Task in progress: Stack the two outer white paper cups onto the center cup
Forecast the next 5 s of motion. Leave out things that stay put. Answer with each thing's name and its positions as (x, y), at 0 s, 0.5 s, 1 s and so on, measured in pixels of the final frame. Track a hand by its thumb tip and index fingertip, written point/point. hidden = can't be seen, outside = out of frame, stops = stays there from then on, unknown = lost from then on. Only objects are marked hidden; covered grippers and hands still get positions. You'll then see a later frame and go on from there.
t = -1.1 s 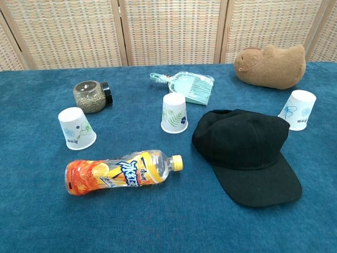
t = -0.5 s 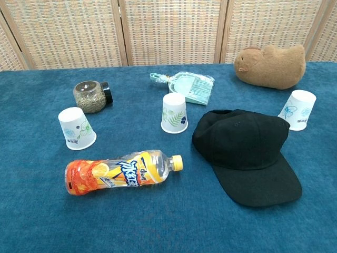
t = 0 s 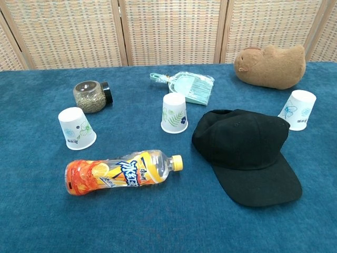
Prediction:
white paper cup with blue flowers: (297, 110) (297, 110) (297, 110) (297, 110) (297, 110) (295, 108) (287, 95) (260, 63) (213, 61) (188, 73) (180, 88)
right robot hand: outside outside (333, 90)/(324, 56) (324, 101)/(308, 70) (314, 107)/(301, 82) (307, 109)/(299, 89) (296, 98)/(293, 75) (270, 67)/(268, 39) (223, 65)/(221, 36) (198, 77)/(195, 49) (189, 92)/(184, 65)

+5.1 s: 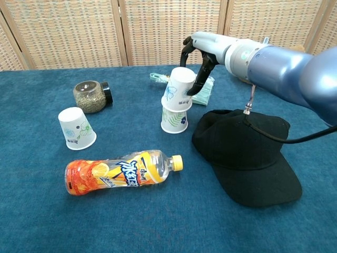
white paper cup with blue flowers: (179, 90) (175, 109) stops
white paper cup with green flower: (77, 129) (77, 129) (77, 129) (77, 129) (77, 129) (77, 129) (76, 130) (83, 118) (102, 94) (152, 75) (166, 90)
left robot hand: outside outside outside outside (15, 111)/(35, 78) (50, 121)/(71, 95) (64, 129)/(81, 107) (76, 120)/(90, 101) (95, 95)/(108, 77) (147, 76)/(156, 56) (158, 84)/(169, 56)
right robot hand: (187, 94)/(182, 67) (214, 91)/(202, 58) (287, 92)/(272, 44) (336, 98)/(326, 51) outside outside outside outside outside outside outside

